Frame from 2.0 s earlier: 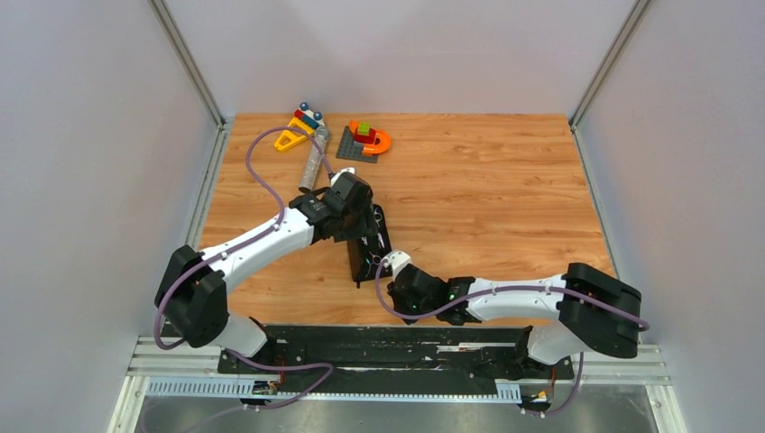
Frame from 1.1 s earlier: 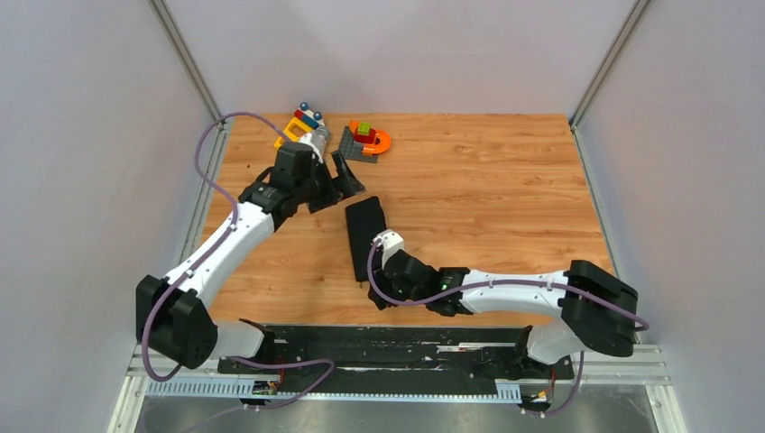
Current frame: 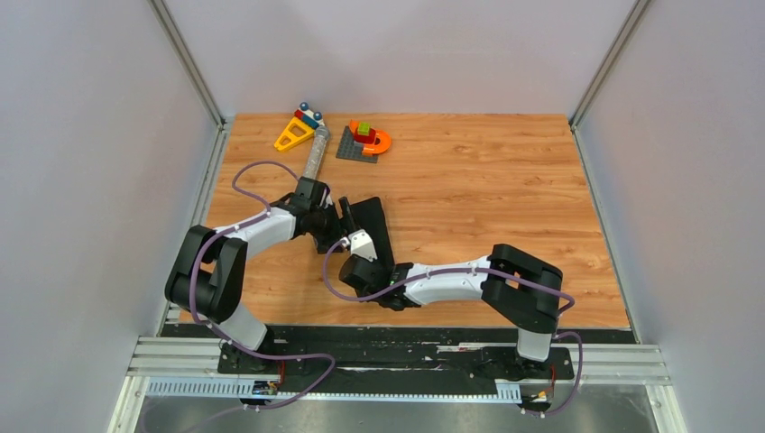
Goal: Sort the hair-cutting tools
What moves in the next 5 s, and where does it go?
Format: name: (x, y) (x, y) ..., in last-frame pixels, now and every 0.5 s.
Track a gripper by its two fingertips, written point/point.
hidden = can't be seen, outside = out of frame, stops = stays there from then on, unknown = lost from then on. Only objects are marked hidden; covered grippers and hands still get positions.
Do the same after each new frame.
robot's left gripper: (343, 249)/(365, 237) (348, 255)/(365, 243) (353, 258)/(365, 248) (355, 260)/(366, 250) (348, 256)/(360, 245) (355, 243)/(362, 235) (361, 237)/(361, 237) (364, 244)/(364, 244) (340, 246)/(360, 233) (340, 277)/(353, 264) (345, 271)/(345, 271)
robot's right gripper: (361, 285)/(368, 281) (358, 284)/(366, 280) (358, 282)/(364, 279) (359, 280)/(366, 277) (371, 281)/(372, 280) (371, 281)/(372, 281) (380, 285)/(381, 285) (399, 289)/(400, 289) (370, 288)/(371, 287) (356, 288)/(357, 287) (363, 290)/(364, 290)

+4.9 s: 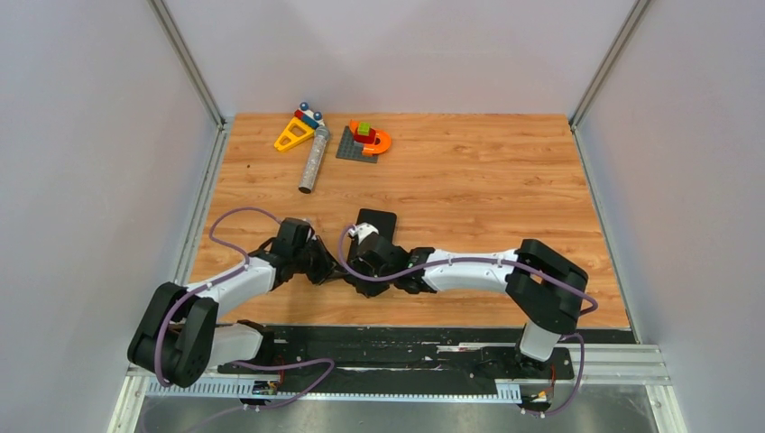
black zippered tool case: (372, 249) (374, 244) (385, 247) (386, 255) (387, 256) (386, 259) (381, 266) (378, 262) (378, 262) (387, 247) (381, 244)
robot's left gripper: (346, 272)/(346, 272) (347, 269)/(347, 269) (327, 247)/(349, 235) (338, 267)/(349, 258) (348, 262)/(348, 262) (351, 252)/(351, 252) (334, 235)/(359, 221) (338, 269)/(361, 254) (358, 262)/(358, 262) (367, 240)/(369, 239) (335, 236)/(358, 225)
robot's right gripper: (359, 289)/(360, 289) (394, 285)/(394, 285) (361, 283)/(362, 283) (353, 283)/(354, 283) (379, 286)/(380, 285) (401, 283)/(402, 283) (362, 285)/(363, 285) (358, 284)/(359, 283) (363, 283)/(364, 283) (388, 293)/(389, 293) (358, 283)/(359, 283)

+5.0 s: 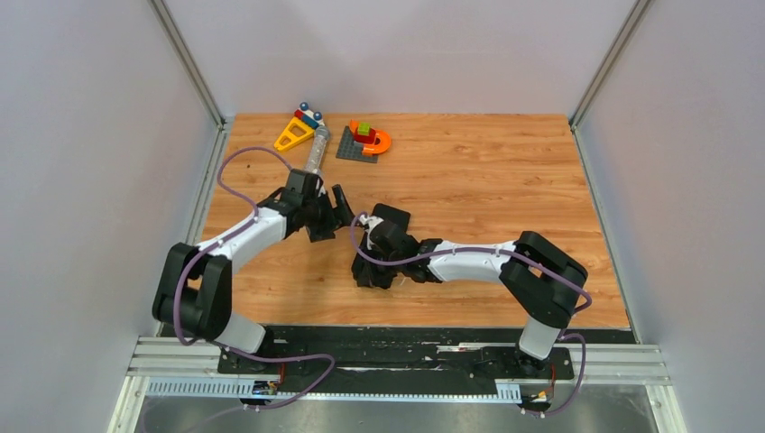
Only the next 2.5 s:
robot's left gripper: (335, 235)/(359, 223) (347, 268)/(357, 262) (354, 264)/(354, 264) (341, 263)/(357, 256) (264, 202)/(299, 194) (184, 227)/(226, 212)
robot's right gripper: (359, 283)/(360, 283) (356, 283)/(357, 283) (389, 291)/(389, 290) (407, 279)/(425, 277) (479, 210)/(515, 221) (540, 214)/(574, 235)

